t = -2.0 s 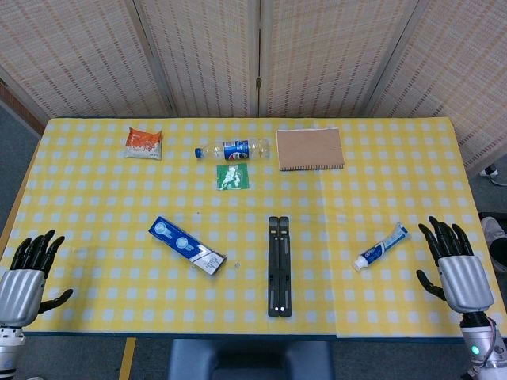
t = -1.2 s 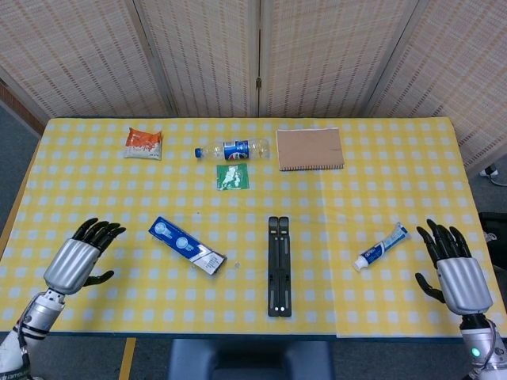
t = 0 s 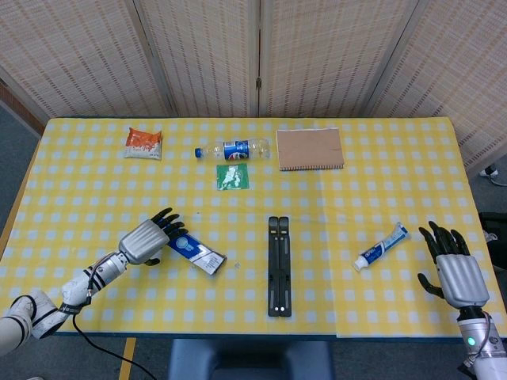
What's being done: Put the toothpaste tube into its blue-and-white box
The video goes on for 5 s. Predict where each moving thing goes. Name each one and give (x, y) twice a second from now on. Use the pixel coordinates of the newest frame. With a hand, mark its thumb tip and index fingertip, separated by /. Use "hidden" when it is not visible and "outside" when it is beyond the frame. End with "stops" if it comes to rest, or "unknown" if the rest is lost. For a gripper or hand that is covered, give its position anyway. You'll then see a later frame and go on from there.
blue-and-white toothpaste box: (187, 245) (187, 245) (187, 245) (188, 249) (178, 255) (166, 257) (162, 256) (162, 252) (158, 250) (156, 245) (158, 242)
toothpaste tube: (381, 247) (381, 247) (381, 247) (381, 247) (381, 247) (381, 247) (381, 247) (381, 247) (380, 248) (374, 246) (354, 235)
left robot hand: (159, 260)/(188, 231) (160, 257)/(189, 230) (160, 252)/(184, 228) (161, 250)/(177, 232) (152, 260)/(166, 239) (143, 269)/(154, 244) (141, 268)/(151, 243) (141, 264)/(150, 240) (138, 262)/(146, 238) (136, 260)/(143, 235) (140, 260)/(146, 233)
right robot hand: (418, 274)/(419, 228) (421, 272)/(422, 226) (425, 271)/(428, 224) (429, 272)/(434, 225) (429, 273)/(434, 226) (398, 264)/(384, 221) (386, 268)/(368, 241) (379, 264)/(361, 241) (368, 262)/(353, 244) (364, 254)/(352, 236) (353, 241)/(347, 222)

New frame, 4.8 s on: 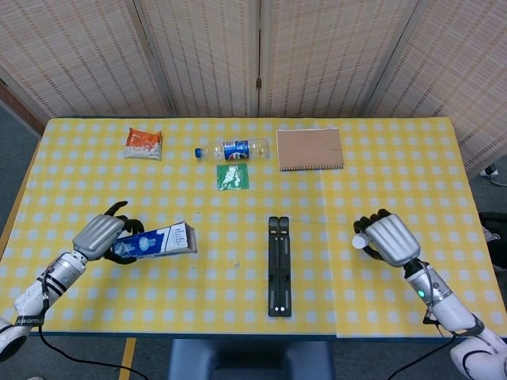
blue-and-white toothpaste box: (154, 241) (164, 243) (181, 247) (191, 246) (194, 244) (198, 246) (201, 246) (203, 248) (205, 248) (204, 245) (202, 244)
toothpaste tube: (369, 241) (330, 226) (287, 217) (267, 218) (265, 218) (264, 219) (264, 221) (265, 220) (264, 219) (259, 223) (260, 229)
left robot hand: (135, 259)/(142, 233) (147, 262)/(152, 233) (163, 267)/(169, 237) (173, 266)/(179, 236) (176, 265)/(183, 235) (180, 266)/(187, 235) (182, 265)/(190, 235) (184, 267)/(192, 237) (185, 268)/(193, 237) (183, 262)/(191, 233) (179, 257)/(184, 229)
right robot hand: (364, 248)/(356, 229) (337, 231)/(334, 213) (303, 221)/(301, 201) (286, 219)/(282, 199) (282, 218)/(278, 197) (279, 218)/(274, 198) (277, 220)/(272, 199) (277, 218)/(273, 197) (274, 218)/(270, 198) (268, 222)/(262, 201) (270, 231)/(262, 211)

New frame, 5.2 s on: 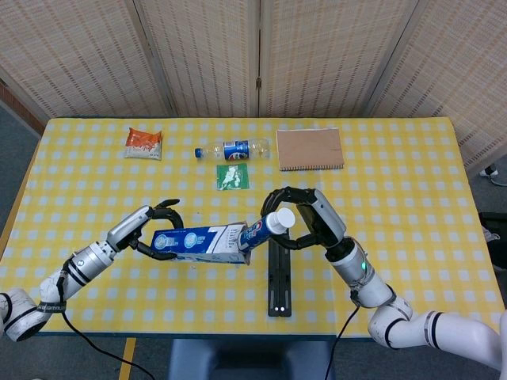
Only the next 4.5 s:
blue-and-white toothpaste box: (201, 243) (208, 247) (208, 237) (200, 229) (181, 215) (164, 205) (174, 223) (181, 250) (184, 258) (183, 260)
toothpaste tube: (261, 232) (266, 228) (257, 230) (235, 231) hidden (165, 205) (173, 215) hidden hidden hidden
left robot hand: (177, 255)/(181, 228) (183, 262)/(189, 234) (183, 253)/(189, 224) (174, 245)/(179, 217) (156, 234)/(161, 204) (143, 229)/(146, 197) (152, 241)/(153, 213) (160, 264)/(158, 241) (165, 270)/(166, 246) (147, 266)/(152, 227)
right robot hand: (271, 235)/(262, 215) (278, 230)/(268, 209) (273, 236)/(263, 216) (276, 232)/(270, 165) (314, 222)/(313, 148) (375, 214)/(374, 133) (374, 222)/(376, 146) (371, 231)/(374, 157) (362, 232)/(371, 165) (374, 225)/(389, 165)

